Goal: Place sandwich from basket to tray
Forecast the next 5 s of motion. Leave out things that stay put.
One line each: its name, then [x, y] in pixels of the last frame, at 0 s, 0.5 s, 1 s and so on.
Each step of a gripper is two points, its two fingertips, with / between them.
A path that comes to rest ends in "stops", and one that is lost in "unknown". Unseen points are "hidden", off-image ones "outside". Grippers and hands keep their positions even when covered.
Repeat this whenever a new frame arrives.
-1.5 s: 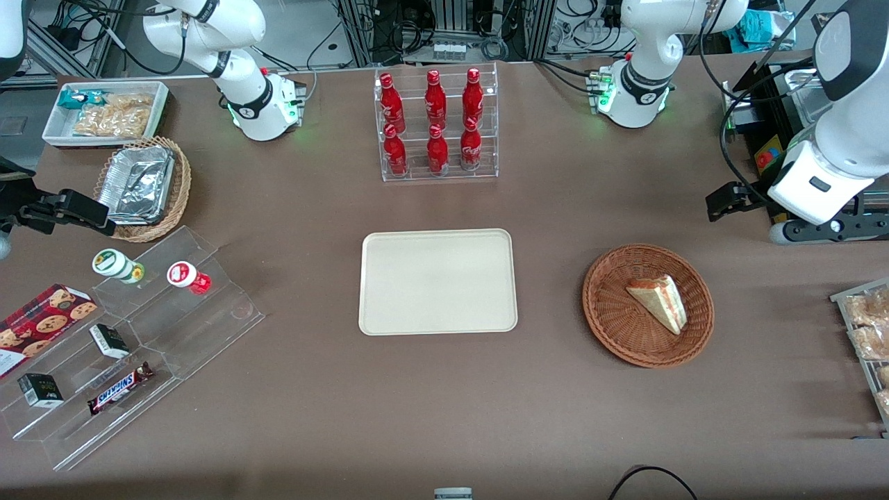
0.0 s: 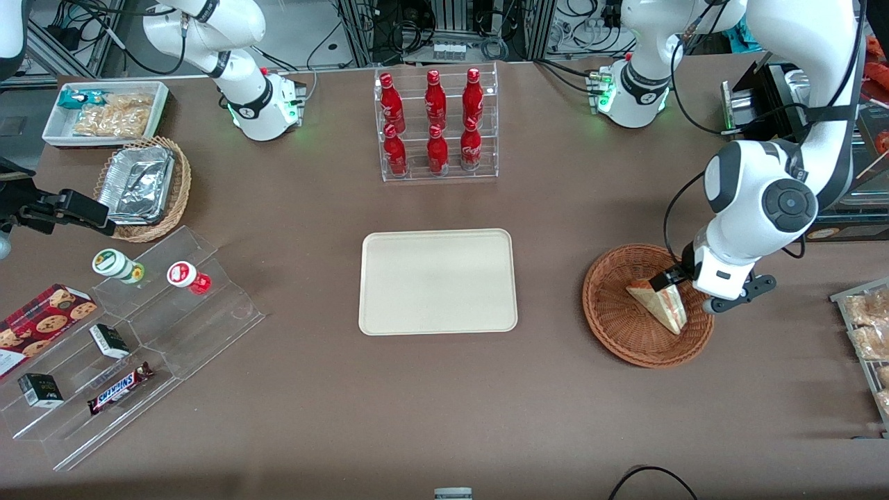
triangular sandwich: [661, 301] [661, 301] [661, 301] [650, 304] [629, 307] [536, 310] [471, 294] [448, 286] [438, 282] stops
gripper: [658, 287]/[694, 270] [655, 305]/[678, 276] [649, 303]/[669, 277] [658, 295]/[664, 288] [626, 292]/[632, 290] [537, 290]/[543, 288] [468, 275]/[474, 274] [436, 263]/[441, 262] [430, 265]/[445, 263] [423, 269]/[461, 261] [471, 267]/[511, 252]

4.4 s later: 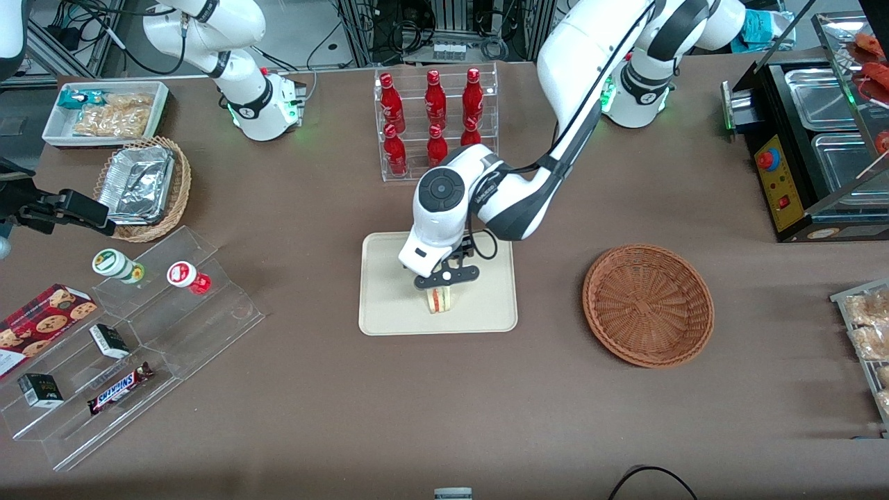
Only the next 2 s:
gripper: [420, 268]/[456, 261] [464, 265]/[504, 251] [540, 271]/[581, 257] [617, 240]/[664, 231] [679, 209]/[730, 206]

